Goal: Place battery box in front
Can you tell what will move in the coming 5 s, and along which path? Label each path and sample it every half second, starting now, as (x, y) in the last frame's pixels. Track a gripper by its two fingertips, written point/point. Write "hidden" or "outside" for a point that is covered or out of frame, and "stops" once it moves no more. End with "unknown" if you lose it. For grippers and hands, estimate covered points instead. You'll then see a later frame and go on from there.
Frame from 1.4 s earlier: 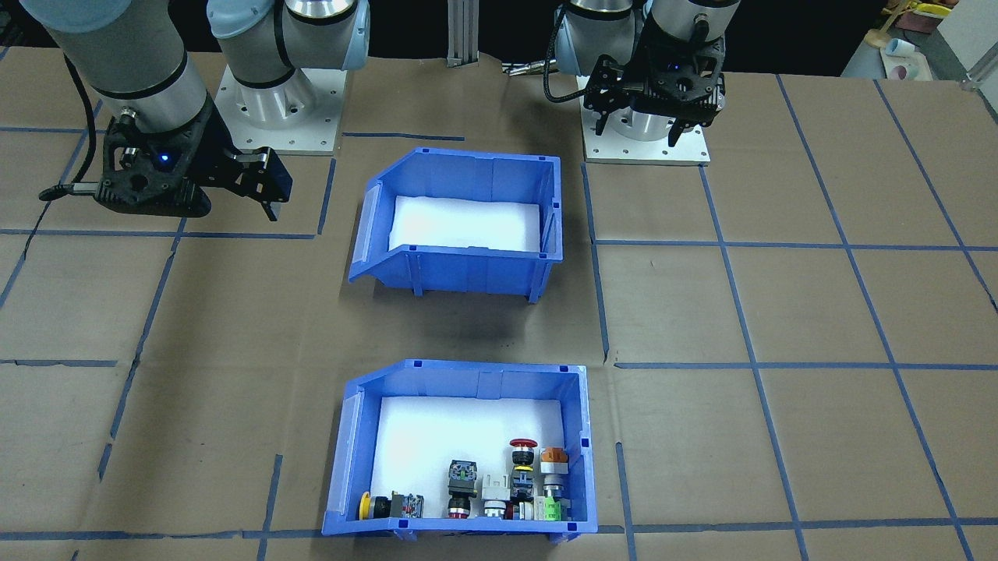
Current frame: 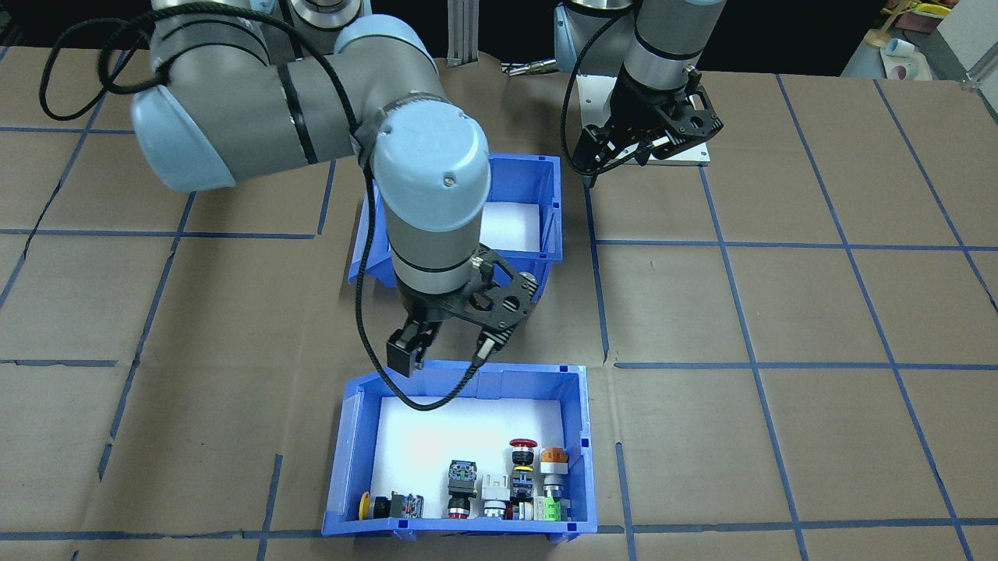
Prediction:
blue bin with push buttons: (462, 449) (462, 449) (462, 449) (417, 449) (325, 448) (232, 447) (192, 413) (176, 363) (160, 320) (149, 314) (145, 304)
blue bin with dark batteries: (462, 224) (462, 224) (462, 224) (462, 224) (462, 224) (462, 224) (473, 231) (490, 241) (503, 264) (501, 354) (493, 432)
left gripper: (518, 316)/(402, 371) (508, 354)/(437, 390) (499, 392)/(472, 409) (449, 408)/(443, 415) (353, 400)/(347, 408) (258, 392)/(251, 400) (207, 354)/(200, 362) (178, 302)/(170, 310) (151, 258)/(143, 265) (136, 250)/(129, 258) (129, 240)/(123, 248)
right gripper: (589, 185)/(661, 159) (565, 181)/(610, 162) (541, 177)/(560, 165) (523, 179)/(527, 171) (511, 187)/(515, 179) (500, 195)/(503, 187) (503, 199)/(505, 191) (513, 201)/(515, 193) (522, 216)/(523, 209) (527, 303)/(530, 294) (526, 378)/(529, 369)

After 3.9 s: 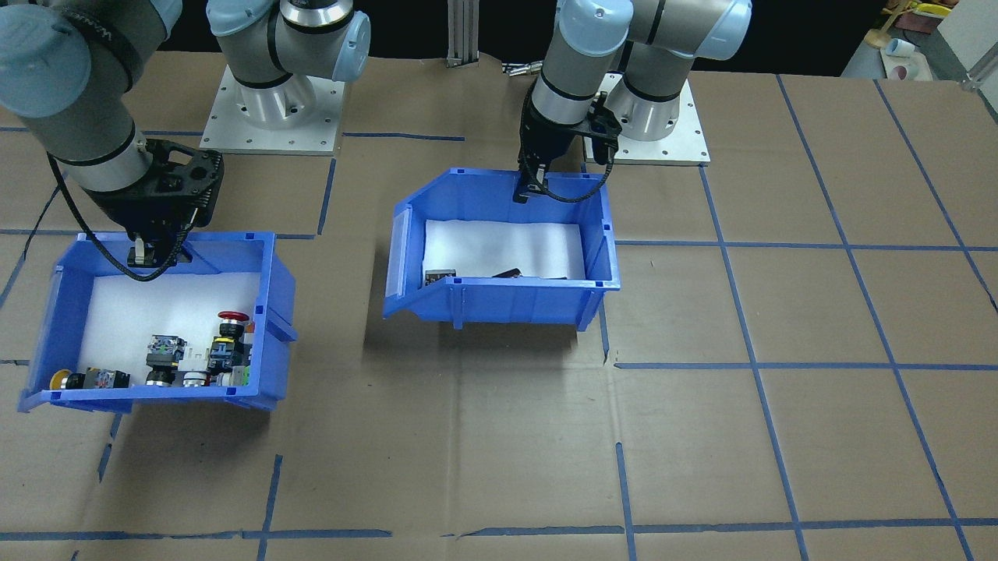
blue bin with push buttons: (162, 321) (151, 315) (141, 308) (163, 287) (184, 266) (238, 255) (300, 246) (352, 248) (395, 252) (402, 257) (408, 263)
blue bin with dark batteries: (504, 249) (501, 340) (498, 428) (469, 452) (441, 475) stops
left gripper: (153, 259)/(145, 266) (138, 252)/(131, 259) (126, 244)/(119, 252) (149, 223)/(144, 231) (173, 202)/(168, 210) (242, 193)/(239, 201) (322, 186)/(321, 194) (374, 189)/(373, 196) (414, 193)/(413, 201) (420, 203)/(418, 211) (425, 213)/(424, 221)
right gripper: (521, 203)/(522, 195) (526, 289)/(529, 281) (531, 374)/(534, 364) (501, 403)/(504, 393) (471, 432)/(474, 423) (492, 393)/(537, 384) (526, 338)/(622, 328) (556, 259)/(645, 260) (583, 186)/(656, 197) (602, 168)/(676, 175) (620, 151)/(695, 153)

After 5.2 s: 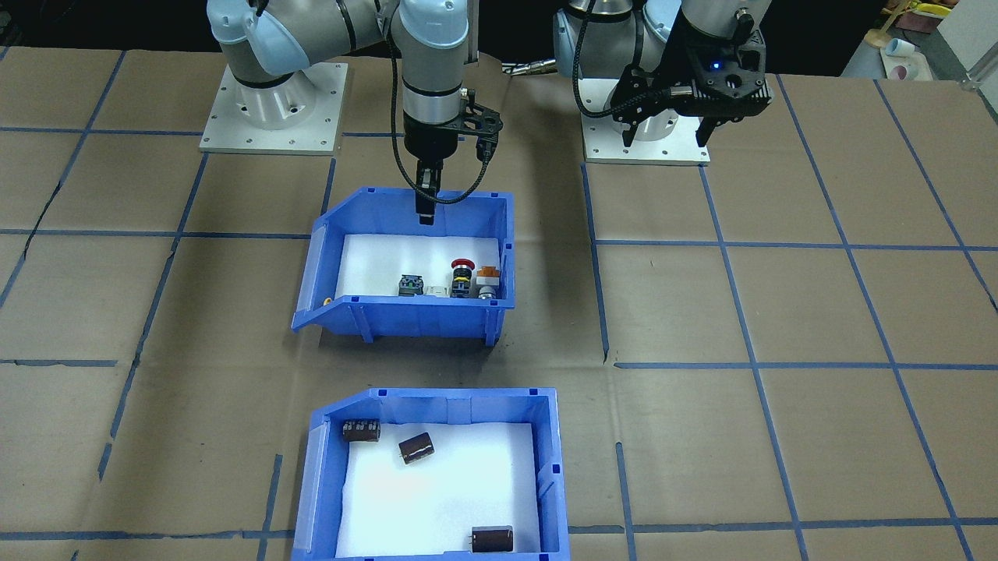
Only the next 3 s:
left gripper: (427, 217)/(426, 224) (378, 212)/(349, 226) (329, 207)/(273, 227) (287, 206)/(208, 226) (274, 224)/(192, 220) stops
right gripper: (627, 145)/(702, 145) (627, 151)/(703, 153) (628, 157)/(704, 160) stops

